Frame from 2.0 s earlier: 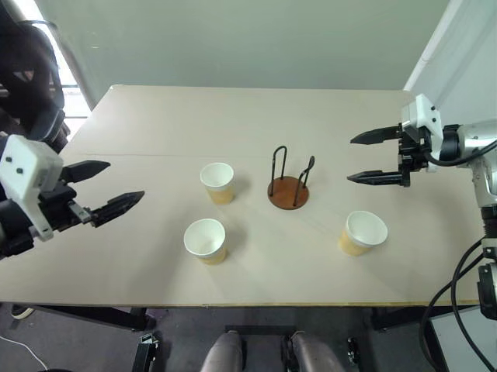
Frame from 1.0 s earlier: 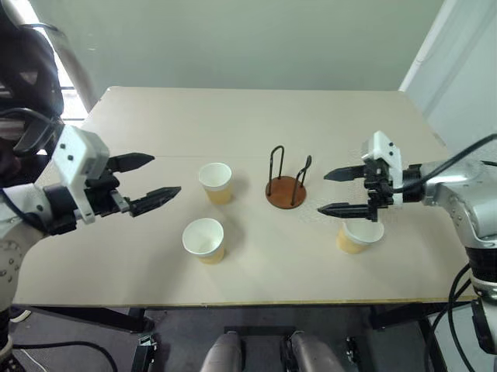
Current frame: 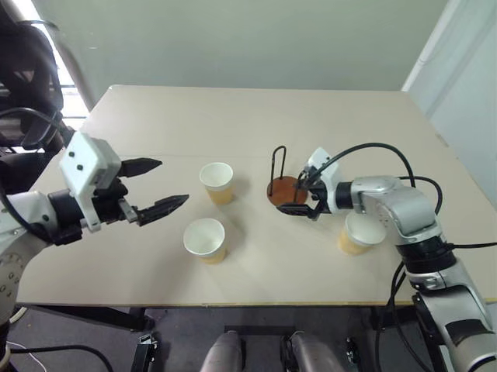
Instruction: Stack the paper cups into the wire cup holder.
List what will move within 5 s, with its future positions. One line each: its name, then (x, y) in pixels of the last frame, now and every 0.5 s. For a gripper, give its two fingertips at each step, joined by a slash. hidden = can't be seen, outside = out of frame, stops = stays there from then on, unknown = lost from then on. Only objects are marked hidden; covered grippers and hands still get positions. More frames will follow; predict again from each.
wire cup holder with wooden base: (288, 183) (283, 195) (275, 219) (268, 239) (268, 243) stops
yellow and white paper cup: (362, 232) (362, 232) (362, 232) (362, 232) (362, 232) (362, 232) (362, 232) (362, 232) (362, 232) (356, 221) (338, 197)
left gripper: (162, 162)/(189, 195) (161, 162)/(188, 195) (162, 161)/(188, 194) (163, 159)/(189, 193) (163, 159)/(189, 193) (166, 156)/(193, 190) (188, 162)/(207, 199) (219, 188)/(224, 232) (211, 191)/(218, 238) (207, 193)/(217, 239) (199, 193)/(208, 240)
right gripper: (292, 185)/(276, 207) (279, 191)/(272, 203) (276, 217)/(275, 222) (272, 240)/(273, 245) (272, 241)/(278, 255) (288, 224)/(306, 259) (335, 190)/(352, 232) (357, 222)/(372, 265) (347, 224)/(360, 262) (355, 223)/(353, 237) (344, 203)/(340, 216)

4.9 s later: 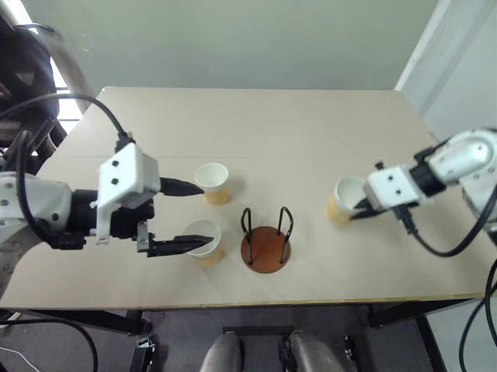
yellow and white paper cup: (349, 201) (294, 181) (279, 202) (277, 210) (270, 231) (270, 236) (271, 236) (271, 236) (271, 236) (272, 236) (277, 236)
yellow and white paper cup: (205, 241) (205, 241) (205, 241) (205, 241) (205, 241) (205, 241) (205, 241) (205, 241) (205, 242) (209, 227) (229, 152)
left gripper: (204, 191)/(214, 238) (176, 200)/(188, 246) (173, 202)/(186, 249) (176, 202)/(191, 248) (173, 201)/(187, 247) (186, 212)/(192, 257) (200, 234)/(191, 280) (211, 242)/(197, 284) (210, 250)/(203, 272) (208, 236)/(210, 245) (223, 157)/(230, 171)
right gripper: (353, 208)/(349, 219) (307, 186)/(300, 204) (291, 207)/(287, 222) (286, 216)/(285, 230) (273, 213)/(294, 240) (322, 164)/(336, 207) (355, 157)/(364, 210) (360, 158)/(365, 212) (356, 161)/(358, 215) (358, 165)/(359, 217) (374, 167)/(375, 220)

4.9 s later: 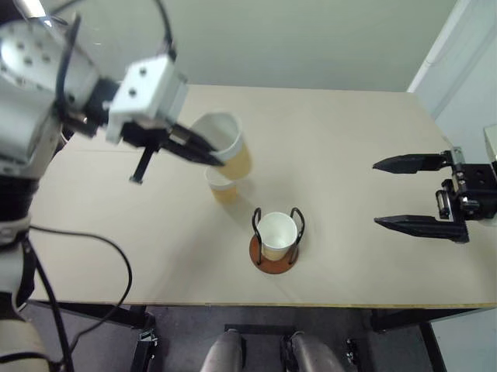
yellow and white paper cup: (276, 236) (280, 237) (283, 237) (283, 237) (283, 237) (287, 237) stops
yellow and white paper cup: (222, 145) (256, 179) (285, 207) (283, 208) (286, 231) stops
yellow and white paper cup: (221, 183) (224, 183) (227, 183) (227, 183) (227, 183) (232, 182) (230, 182) (226, 178) (248, 169) (286, 181) (284, 207)
left gripper: (217, 150)/(224, 164) (250, 185)/(252, 198) (278, 215)/(276, 226) (276, 216)/(273, 226) (304, 189)/(271, 227) (242, 163)/(231, 198) (231, 172)/(228, 193) (229, 179)/(230, 188) (246, 170)/(249, 182) (278, 183)/(280, 198) (279, 209)/(278, 221)
right gripper: (372, 167)/(374, 219) (384, 166)/(380, 221) (393, 167)/(385, 222) (394, 168)/(384, 223) (394, 167)/(384, 222) (389, 163)/(382, 216) (389, 163)/(382, 216) (390, 163)/(383, 216) (400, 165)/(395, 220) (415, 173)/(411, 230) (415, 178)/(408, 237)

